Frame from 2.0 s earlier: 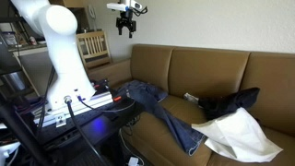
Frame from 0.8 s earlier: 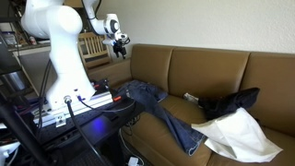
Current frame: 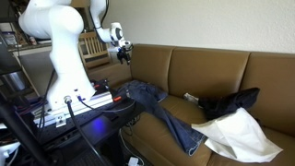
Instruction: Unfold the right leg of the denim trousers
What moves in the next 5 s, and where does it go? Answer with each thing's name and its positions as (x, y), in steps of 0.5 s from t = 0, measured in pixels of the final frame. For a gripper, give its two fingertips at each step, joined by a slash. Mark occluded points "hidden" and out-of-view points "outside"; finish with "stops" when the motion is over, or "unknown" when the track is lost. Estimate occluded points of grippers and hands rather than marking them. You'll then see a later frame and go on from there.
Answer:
gripper: (129, 64)/(123, 64) (135, 70)/(129, 71) (137, 71)/(131, 72) (136, 77)/(129, 78) (142, 81)/(135, 83) (145, 82)/(139, 83) (146, 79)/(141, 80) (145, 81)/(141, 82) stops

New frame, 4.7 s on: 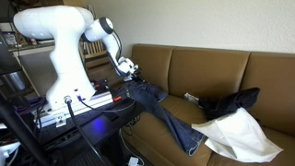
blue denim trousers: (158, 109) (158, 109) (158, 109) (158, 109) (158, 109) (158, 108) (158, 108) (159, 106) (161, 105) (162, 104) (164, 104)
gripper: (145, 83)/(140, 84) (145, 82)/(140, 83) (146, 82)/(142, 83) (145, 83)/(143, 83) (145, 83)/(144, 83) (150, 79)/(150, 79) (156, 73)/(156, 73) (170, 68)/(170, 68) (194, 61)/(194, 61) (201, 58)/(201, 58) (202, 65)/(202, 65)

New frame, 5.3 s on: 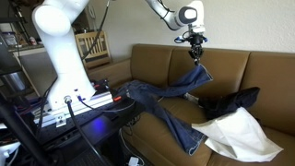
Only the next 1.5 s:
blue denim trousers: (165, 104) (166, 106) (166, 108) (166, 110)
gripper: (198, 65)/(198, 65) (200, 75)/(200, 75) (200, 81)/(201, 81) (197, 100)/(197, 100)

